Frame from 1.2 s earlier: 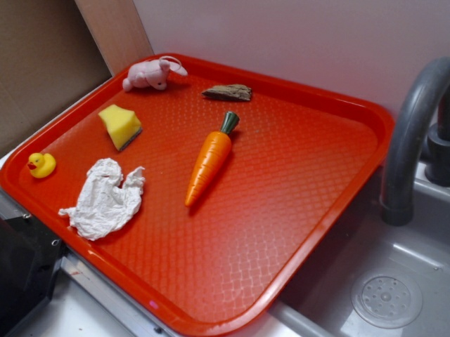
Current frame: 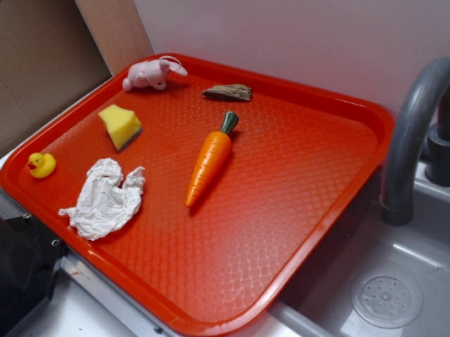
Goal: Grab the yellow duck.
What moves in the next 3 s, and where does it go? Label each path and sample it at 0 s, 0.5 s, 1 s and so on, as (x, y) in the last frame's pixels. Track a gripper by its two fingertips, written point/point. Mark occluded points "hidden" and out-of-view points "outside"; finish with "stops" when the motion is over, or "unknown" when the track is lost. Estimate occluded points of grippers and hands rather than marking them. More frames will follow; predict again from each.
yellow rubber duck: (41, 165) (41, 165) (41, 165) (45, 161) (49, 157) (46, 153) (82, 79)
robot's right gripper: outside (21, 88)/outside (50, 126)/(24, 161) (40, 139)/(17, 171) (53, 148)/(40, 179) (52, 145)/(51, 172) (83, 72)/(107, 89)

